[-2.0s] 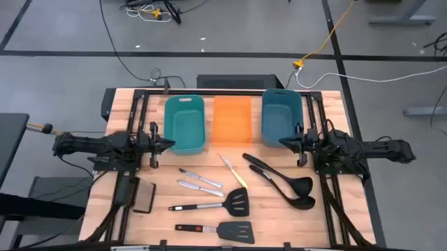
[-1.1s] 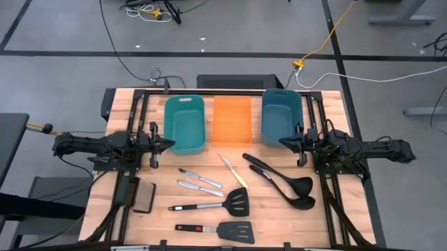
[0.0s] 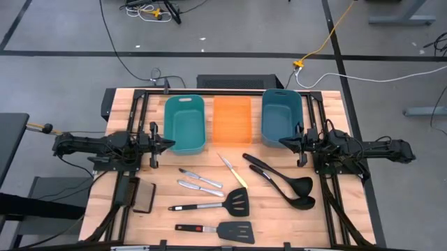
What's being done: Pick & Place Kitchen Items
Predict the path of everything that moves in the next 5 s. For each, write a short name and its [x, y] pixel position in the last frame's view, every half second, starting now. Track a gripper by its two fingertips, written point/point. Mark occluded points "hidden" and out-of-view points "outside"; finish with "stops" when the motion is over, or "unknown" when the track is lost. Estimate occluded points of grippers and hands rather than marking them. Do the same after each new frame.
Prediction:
robot's left gripper: [176, 142]/[176, 144] [176, 142]/[176, 144] [176, 142]/[176, 144] [176, 142]/[176, 144] [176, 142]/[176, 144] [176, 142]/[176, 143] [175, 139]/[175, 140] [175, 128]/[175, 128] [201, 169]/[201, 172] [198, 210]/[196, 220] [198, 223]/[197, 236]

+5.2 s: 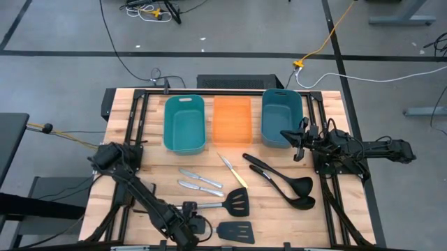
gray slotted spatula with red-black handle: [219, 231] [219, 231] [219, 231] [217, 231] [212, 188] [187, 136] [177, 110] [176, 101] [175, 91] [174, 112] [179, 119]
robot's left gripper: [197, 224]/[195, 237] [196, 223]/[194, 236] [194, 225]/[193, 232] [191, 218]/[190, 225] [185, 177]/[184, 184] [176, 153]/[176, 159] [152, 74]/[157, 79] [147, 61]/[147, 66] [145, 76]/[143, 80] [152, 93]/[149, 96] [163, 99]/[160, 101]

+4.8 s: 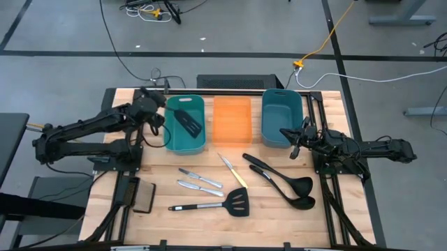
gray slotted spatula with red-black handle: [177, 116] [181, 123] [184, 126] [184, 126] [184, 126] [184, 126] [184, 126] [184, 126] [184, 125] [183, 122] [182, 119]
robot's left gripper: [159, 96]/[156, 98] [168, 102]/[164, 104] [172, 105]/[168, 107] [170, 104]/[167, 106] [172, 105]/[168, 108] [176, 103]/[175, 107] [189, 131]/[189, 132] [189, 150]/[189, 155] [192, 150]/[191, 161] [192, 149]/[192, 151] [186, 147]/[186, 148]

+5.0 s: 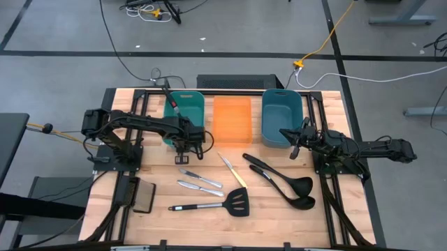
robot's left gripper: [186, 147]/[186, 148] [188, 144]/[188, 149] [180, 143]/[179, 149] [174, 140]/[174, 140] [169, 135]/[169, 135] [174, 139]/[174, 139] [173, 142]/[173, 143] [173, 145]/[173, 145] stops
robot's right gripper: [279, 130]/[279, 130] [279, 130]/[279, 130] [279, 130]/[279, 130] [279, 130]/[280, 130] [282, 128]/[282, 128] [261, 138]/[261, 138] [229, 170]/[230, 168] [226, 175]/[231, 169] [230, 174]/[234, 168] [233, 176]/[236, 170] [231, 174]/[231, 173]

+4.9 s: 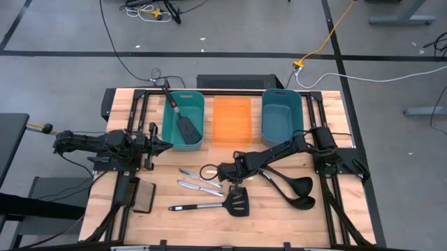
knife with cream handle: [230, 175] [218, 168] [213, 167] [213, 167] [214, 167] [214, 167] [214, 167] [226, 153] [240, 135] [266, 126] [285, 122]
robot's right gripper: [232, 175]/[232, 173] [220, 170]/[220, 168] [216, 172]/[216, 167] [223, 174]/[225, 167] [230, 173]/[231, 164] [230, 175]/[231, 166] [231, 174]/[232, 170] [217, 170]/[217, 166] [242, 148]/[243, 144] [271, 142]/[271, 138] [280, 137]/[280, 133]

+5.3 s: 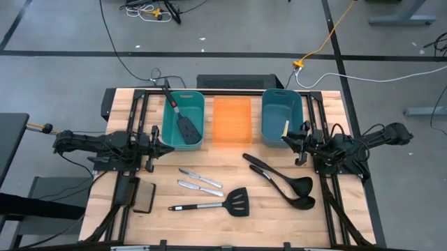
knife with cream handle: [287, 123] [282, 118] [265, 110] [235, 105] [226, 112] [229, 118] [230, 121] stops
robot's right gripper: [282, 136]/[283, 133] [281, 137]/[282, 134] [269, 124]/[271, 120] [239, 126]/[242, 124] [233, 132]/[236, 130] [237, 134]/[240, 133] [237, 135]/[240, 133] [235, 135]/[239, 132] [231, 127]/[236, 121] [247, 138]/[250, 131] [277, 133]/[278, 131]

